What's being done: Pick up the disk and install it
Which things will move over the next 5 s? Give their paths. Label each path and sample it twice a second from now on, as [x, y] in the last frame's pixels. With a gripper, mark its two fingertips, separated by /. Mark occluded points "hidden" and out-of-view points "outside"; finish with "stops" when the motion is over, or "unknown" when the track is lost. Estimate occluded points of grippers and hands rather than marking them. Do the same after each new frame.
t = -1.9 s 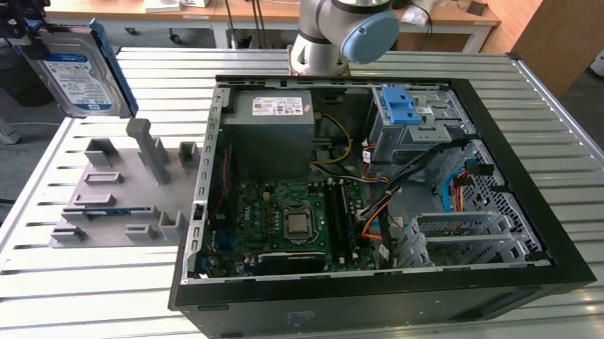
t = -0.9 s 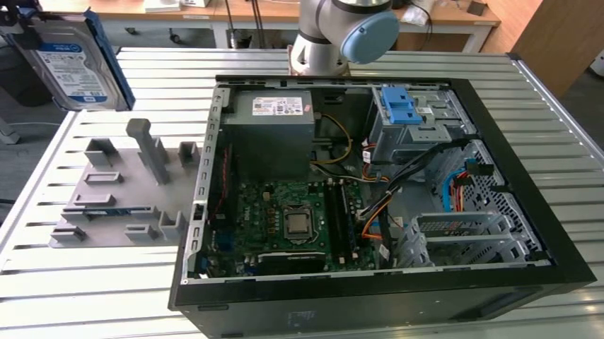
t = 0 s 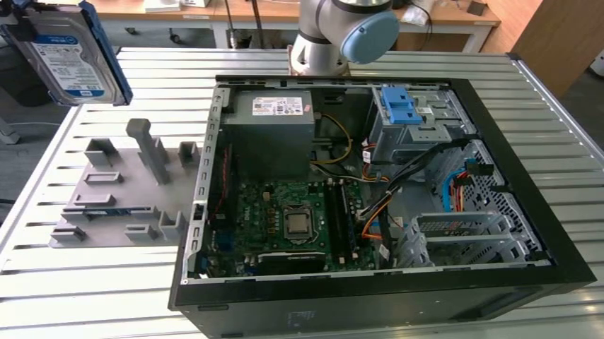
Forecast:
hard disk in blue caddy: [72, 57] [69, 53] [67, 48] [65, 43] [62, 38] [59, 33] [57, 28] [57, 28] [55, 30] [52, 33] [50, 37]
gripper: [40, 30]/[30, 41] [37, 24]/[26, 35] [34, 20]/[24, 31] [31, 14]/[20, 25] [27, 8]/[16, 18] [23, 1]/[12, 11] outside/[8, 5] outside/[8, 5] outside/[6, 7] [14, 0]/[1, 11] [9, 4]/outside

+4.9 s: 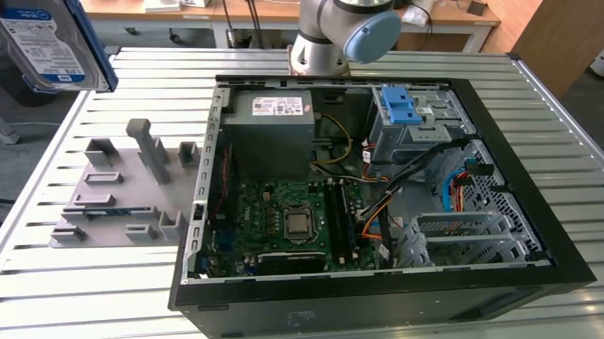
hard disk in blue caddy: [50, 37] [48, 39] [45, 38] [42, 32] [37, 24] [34, 26] [34, 27] [35, 28] [35, 29] [31, 33] [32, 35]
gripper: [10, 3]/outside [6, 6]/outside [5, 5]/outside outside outside outside outside outside outside outside outside

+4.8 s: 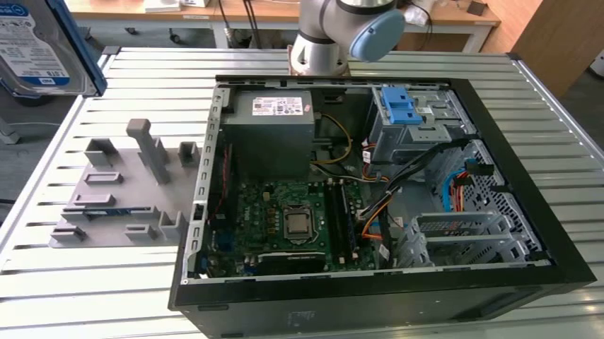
hard disk in blue caddy: [29, 35] [35, 36] [41, 38] [48, 39] [48, 41] [47, 46] [50, 48] [55, 48] [60, 48] [64, 48] [67, 48]
gripper: outside outside outside [4, 2]/outside [3, 4]/outside outside [2, 10]/outside [7, 10]/outside [14, 10]/outside [20, 11]/[5, 24] [22, 11]/[8, 24]

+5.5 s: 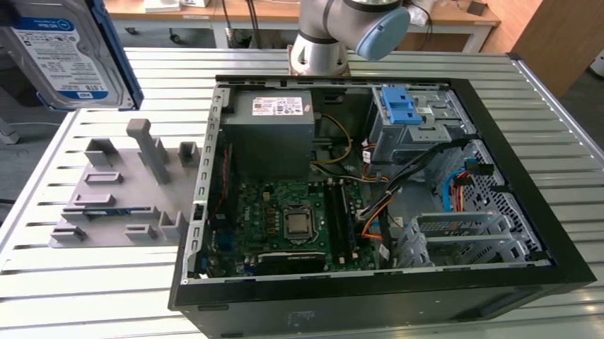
hard disk in blue caddy: [70, 49] [71, 49] [72, 49] [74, 49] [80, 49] [86, 50] [92, 50] [99, 52] [106, 53] [113, 55] [117, 57]
gripper: [24, 11]/[10, 25] [26, 11]/[12, 25] [27, 12]/[13, 25] [28, 12]/[14, 25] [29, 12]/[16, 26] [34, 12]/[20, 26] [51, 13]/[38, 26] [70, 13]/[59, 27] [79, 14]/[68, 27] [77, 16]/[67, 30] [75, 21]/[63, 35]

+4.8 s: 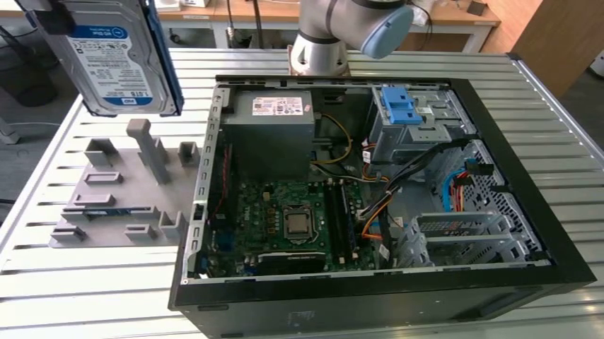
hard disk in blue caddy: [117, 56] [118, 59] [120, 61] [128, 62] [132, 64] [133, 68] [135, 72] [136, 75] [150, 76] [165, 77] [179, 78]
gripper: [76, 19]/[65, 33] [73, 23]/[62, 38] [75, 24]/[64, 39] [85, 25]/[75, 40] [96, 26]/[86, 41] [97, 28]/[88, 42] [93, 33]/[84, 49] [91, 38]/[81, 54] [98, 41]/[89, 58] [118, 43]/[110, 59] [138, 44]/[132, 60]

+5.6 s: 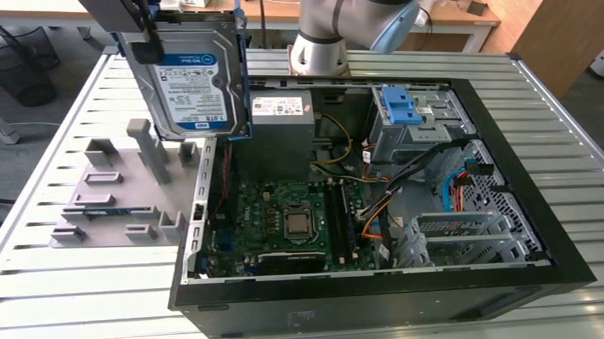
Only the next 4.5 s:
hard disk in blue caddy: [196, 79] [205, 80] [214, 80] [221, 80] [229, 80] [241, 80] [253, 80] [266, 80] [280, 80] [292, 80]
gripper: [159, 45]/[154, 61] [170, 46]/[165, 62] [179, 46]/[175, 62] [186, 46]/[182, 62] [193, 46]/[190, 62] [205, 46]/[202, 62] [220, 46]/[218, 62] [236, 46]/[235, 62] [251, 47]/[251, 62] [267, 47]/[268, 62]

